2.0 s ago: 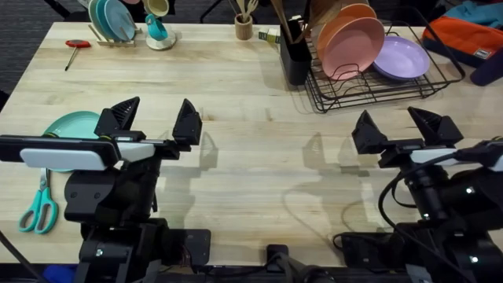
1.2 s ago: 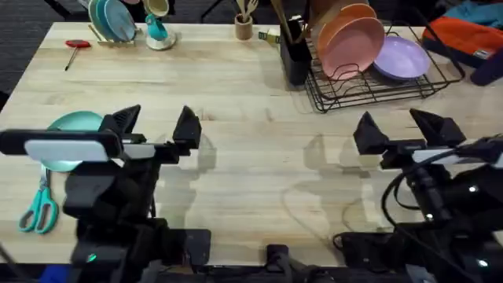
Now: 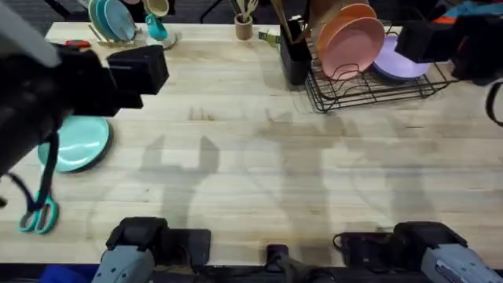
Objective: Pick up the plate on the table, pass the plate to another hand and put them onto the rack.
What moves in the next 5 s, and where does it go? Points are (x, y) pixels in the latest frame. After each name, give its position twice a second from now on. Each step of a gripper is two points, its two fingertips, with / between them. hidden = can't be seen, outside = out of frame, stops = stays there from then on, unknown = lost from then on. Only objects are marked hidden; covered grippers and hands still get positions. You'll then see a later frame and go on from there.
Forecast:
robot's left gripper: (77, 45)/(145, 48) (72, 51)/(138, 51) (19, 88)/(81, 69) outside/(38, 107) outside/(13, 106) outside/(22, 127) outside/(38, 135) (16, 158)/(51, 134) (25, 164)/(58, 139) (30, 159)/(51, 143) (37, 150)/(40, 148)
robot's right gripper: (409, 25)/(465, 24) (412, 13)/(472, 8) (401, 20)/(456, 16) (396, 29)/(449, 25) (392, 38)/(444, 35) (392, 38)/(444, 35) (385, 47)/(433, 44) (378, 52)/(425, 49) stops

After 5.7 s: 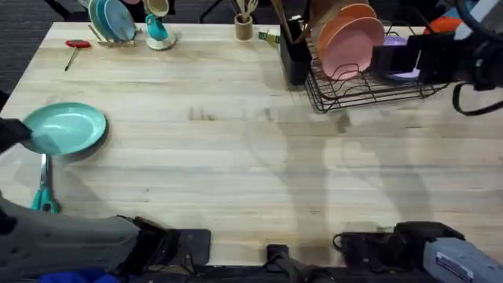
teal plate: (63, 128) (85, 107) (108, 86) (160, 77) (209, 82) (229, 79) (234, 77) (237, 76) stops
robot's left gripper: (19, 135)/(19, 135) (14, 105)/(14, 105) (65, 65)/(65, 65) (127, 48)/(127, 48) (188, 50)/(188, 50) (200, 51)/(200, 51) (204, 51)/(204, 51) stops
robot's right gripper: (378, 52)/(425, 50) (378, 52)/(425, 47) (378, 52)/(425, 47) (361, 43)/(407, 34) (339, 40)/(384, 26) (337, 41)/(383, 26) (337, 41)/(382, 30) (336, 44)/(376, 49) (307, 58)/(335, 75) (288, 56)/(315, 77) (274, 66)/(302, 84)

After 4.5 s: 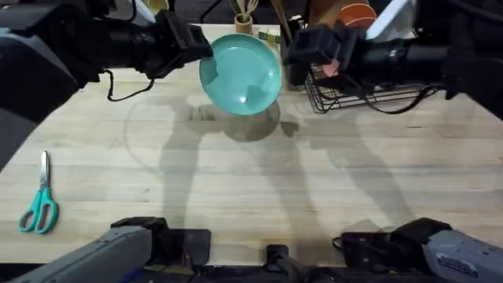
teal plate: (240, 74) (240, 75) (240, 75) (240, 75) (238, 74) (238, 78) (243, 78) (273, 52) (318, 25) (363, 17) (384, 21)
robot's left gripper: (206, 51)/(206, 51) (206, 51)/(206, 51) (206, 51)/(206, 51) (206, 51)/(206, 51) (204, 51)/(204, 51) (198, 57)/(213, 44) (193, 58)/(221, 34) (166, 14)/outside (133, 9)/outside stops
robot's right gripper: (288, 56)/(315, 77) (274, 66)/(302, 84) (268, 64)/(295, 82) (259, 73)/(281, 85) (271, 79)/(271, 79) (271, 78)/(271, 78) (276, 76)/(276, 76) (304, 48)/(304, 48) (366, 3)/(366, 3) outside outside

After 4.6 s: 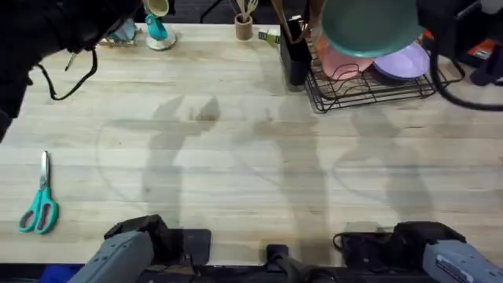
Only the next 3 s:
teal plate: (373, 16) (387, 23) (388, 33) (380, 47) (372, 59) (364, 63) (362, 63)
robot's left gripper: (132, 9)/outside (128, 9)/outside (128, 9)/outside (132, 20)/outside (134, 27)/outside stops
robot's right gripper: outside outside (406, 11)/(406, 11) (391, 20)/(391, 20) (379, 35)/(379, 35) (368, 44)/(368, 43) (368, 69)/(371, 27)

